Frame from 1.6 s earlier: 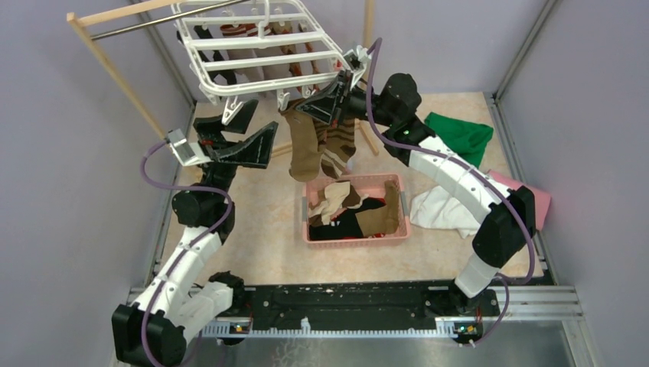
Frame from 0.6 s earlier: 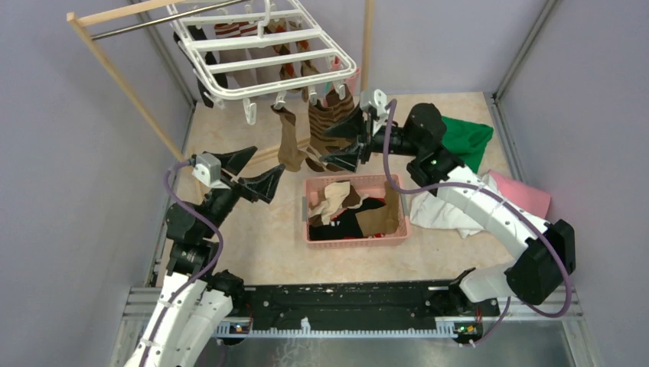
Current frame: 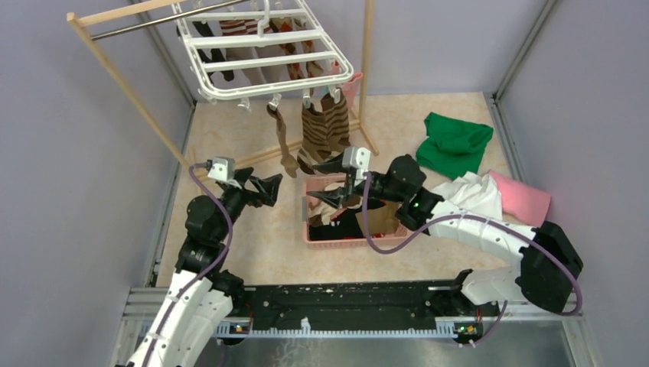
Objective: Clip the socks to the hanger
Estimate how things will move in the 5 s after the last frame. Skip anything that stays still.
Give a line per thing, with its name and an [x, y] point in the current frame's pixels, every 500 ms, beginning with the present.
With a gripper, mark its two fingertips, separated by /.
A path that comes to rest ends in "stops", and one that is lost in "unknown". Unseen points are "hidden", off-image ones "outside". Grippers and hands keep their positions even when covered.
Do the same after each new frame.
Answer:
brown sock: [284, 143] [274, 144] [265, 145] [260, 142] [261, 141] [271, 141] [309, 131] [343, 114] [347, 98] [342, 82] [339, 79]
robot's left gripper: [253, 168]/[280, 174] [234, 177]/[263, 178] [228, 181]/[258, 182] [225, 182]/[256, 183] [222, 182]/[253, 183] [223, 183]/[253, 183] [225, 180]/[254, 180] [235, 173]/[263, 176] [244, 166]/[272, 173] [249, 162]/[276, 172] [254, 157]/[280, 168]
robot's right gripper: [306, 190]/[311, 167] [276, 186]/[288, 166] [269, 165]/[285, 148] [263, 155]/[279, 139] [258, 137]/[274, 123] [267, 122]/[269, 121] [300, 114]/[301, 113] [350, 87]/[351, 87] [348, 61]/[349, 61] [341, 47]/[342, 47] [344, 53]/[347, 53]

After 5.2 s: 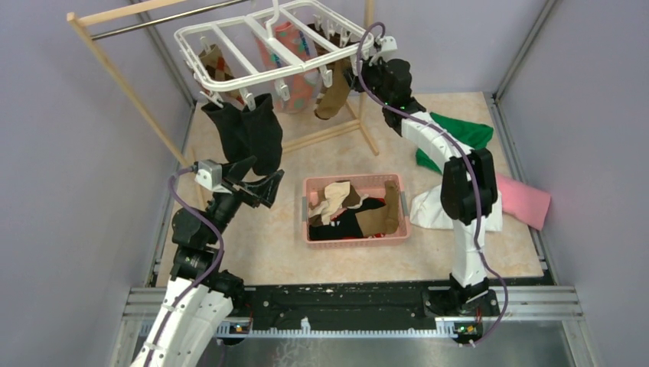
brown sock: [336, 86] [347, 88] [349, 94] [343, 104] [336, 114] [335, 118] [337, 118] [343, 114] [348, 110] [345, 112] [342, 117]
robot's left gripper: [256, 157]/[282, 169] [261, 155]/[286, 169] [266, 155]/[291, 171] [283, 144]/[299, 155] [326, 132]/[331, 134] [333, 120]/[338, 122] [334, 120]/[341, 122] [335, 122]/[346, 128] [331, 123]/[348, 133] [325, 135]/[342, 147] [317, 140]/[335, 151]
robot's right gripper: [343, 70]/[350, 69] [356, 67]/[374, 62] [369, 95]/[388, 84] [369, 126]/[380, 106] [372, 137]/[385, 117] [376, 155]/[387, 132] [367, 196]/[368, 167] [360, 204]/[360, 191] [378, 221]/[373, 208] [376, 221]/[371, 210] [373, 215]/[370, 204]

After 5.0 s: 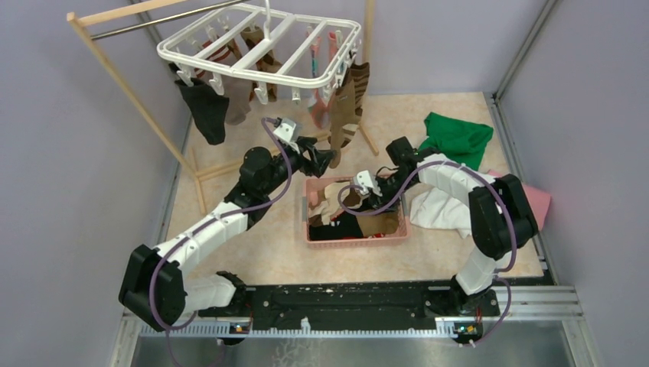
brown sock: [380, 214] [380, 214] [377, 209] [360, 184] [356, 178] [350, 176] [342, 181] [339, 187] [325, 186] [329, 183] [330, 191]
robot's left gripper: [317, 140]/[336, 151] [311, 143]/[332, 155] [300, 145]/[325, 158] [302, 155]/[323, 175] [306, 174]/[317, 184] [316, 184]/[313, 170] [335, 172]/[328, 151] [327, 159]/[327, 159] [324, 175]/[324, 175] [334, 181]/[334, 181] [338, 177]/[338, 177]
robot's right gripper: [373, 215]/[369, 204] [374, 217]/[374, 216] [377, 201]/[377, 200] [367, 170]/[367, 169] [363, 166]/[363, 165] [355, 163]/[355, 162] [346, 169]/[346, 168] [349, 184]/[349, 179] [356, 193]/[357, 169] [347, 190]/[343, 172] [339, 175]/[331, 158]

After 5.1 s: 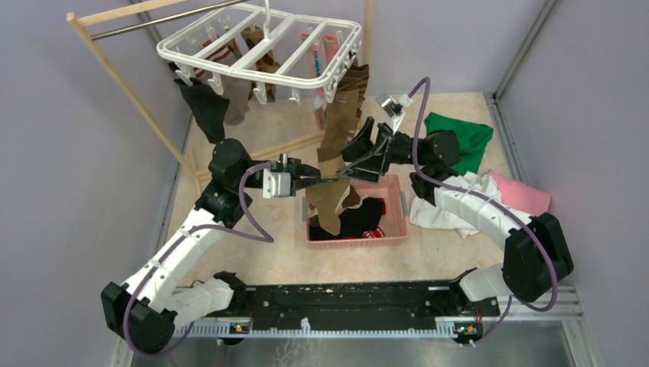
brown sock: [330, 194] [329, 192] [338, 194] [342, 196] [343, 192] [342, 192] [341, 190] [340, 189] [324, 186] [325, 177] [330, 172]
robot's left gripper: [338, 178]/[338, 178] [333, 186]/[333, 186] [324, 175]/[328, 196] [310, 165]/[321, 192] [325, 161]/[330, 175] [329, 166]/[330, 172] [329, 166]/[329, 169] [329, 166]/[329, 166] [318, 160]/[318, 160] [320, 150]/[320, 150] [325, 145]/[325, 145]
robot's right gripper: [338, 172]/[331, 158] [333, 163]/[333, 162] [333, 169]/[332, 168] [336, 170]/[336, 170] [338, 167]/[338, 166] [339, 165]/[338, 163] [339, 166]/[339, 164] [340, 171]/[339, 157] [347, 150]/[356, 121] [340, 150]/[345, 118] [333, 157]/[334, 132]

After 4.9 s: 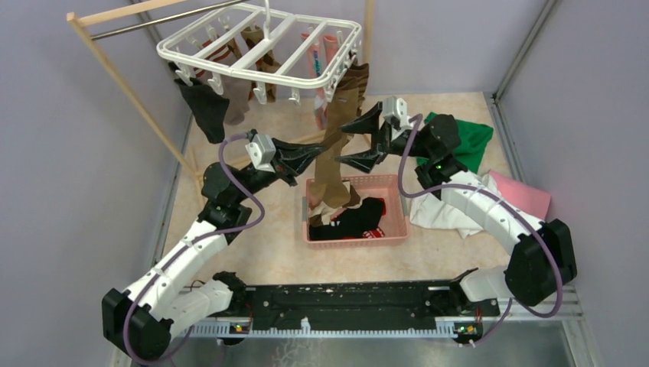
brown sock: [330, 172] [331, 170] [333, 164] [336, 164] [346, 152] [345, 153] [348, 168] [336, 186] [327, 194] [343, 193] [348, 190]
robot's left gripper: [324, 146]/[324, 146] [324, 142]/[324, 142] [320, 132]/[320, 132] [324, 124]/[326, 126] [315, 117]/[334, 137] [306, 101]/[332, 122] [315, 129]/[317, 130] [331, 148]/[331, 148] [338, 146]/[338, 146] [280, 149]/[304, 156] [315, 101]/[330, 107]
robot's right gripper: [335, 157]/[336, 130] [334, 148]/[334, 132] [336, 135]/[336, 134] [340, 124]/[341, 123] [348, 121]/[349, 120] [350, 124]/[351, 123] [353, 137]/[353, 136] [337, 159]/[337, 158] [318, 169]/[318, 168] [344, 167]/[345, 166] [348, 164]/[348, 163]

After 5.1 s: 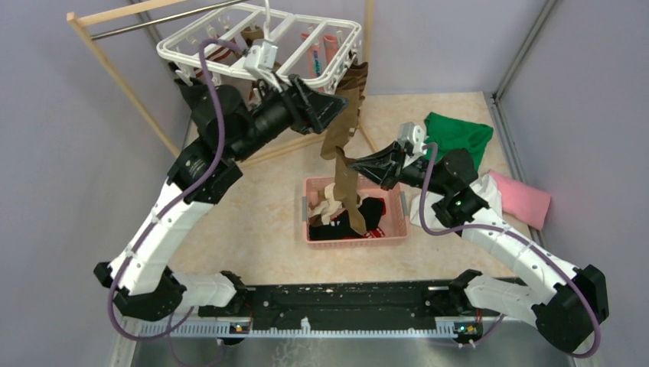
brown sock: [341, 123] [341, 123] [341, 123] [342, 121] [346, 115] [340, 117] [336, 127] [312, 136] [306, 144] [317, 138] [329, 133]
brown sock: [347, 190] [348, 189] [349, 189] [350, 188] [351, 187] [353, 187] [365, 201] [374, 209] [376, 216] [374, 215] [371, 213]
robot's left gripper: [327, 96]/[346, 100] [332, 107]/[366, 114] [314, 105]/[350, 109] [315, 91]/[348, 92] [313, 82]/[346, 80] [318, 89]/[353, 85] [305, 104]/[341, 103] [288, 122]/[323, 124] [304, 120]/[339, 127] [314, 125]/[347, 137] [295, 135]/[324, 155]
robot's right gripper: [349, 162]/[349, 161] [351, 161]/[351, 160] [352, 162]/[353, 161] [353, 161]/[354, 160] [354, 160]/[354, 159] [356, 160]/[357, 159] [362, 180]/[363, 179] [379, 187]/[379, 186] [381, 199]/[381, 198] [379, 200]/[379, 199] [376, 198]/[376, 196]

